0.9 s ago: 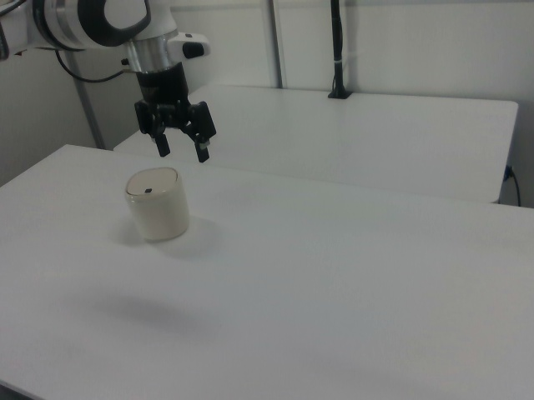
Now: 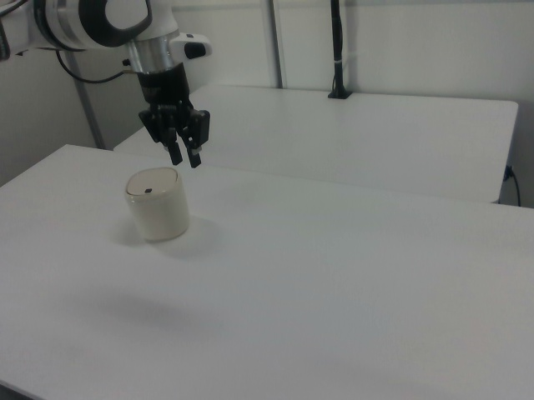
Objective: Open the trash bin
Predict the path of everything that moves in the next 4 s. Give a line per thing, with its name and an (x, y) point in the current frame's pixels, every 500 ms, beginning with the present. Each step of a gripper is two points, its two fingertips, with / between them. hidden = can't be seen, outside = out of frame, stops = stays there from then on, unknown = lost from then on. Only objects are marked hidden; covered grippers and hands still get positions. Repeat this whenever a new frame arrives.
cream trash bin lid: (152, 181) (152, 181) (152, 181) (152, 181) (152, 180) (152, 174) (150, 156) stops
gripper: (198, 164)/(180, 162) (183, 167)/(183, 167) (149, 167)/(148, 167) (143, 176)/(143, 176) (144, 190)/(143, 190) (147, 176)/(146, 176) (177, 155)/(174, 155) (183, 163)/(178, 162) (195, 163)/(168, 158)

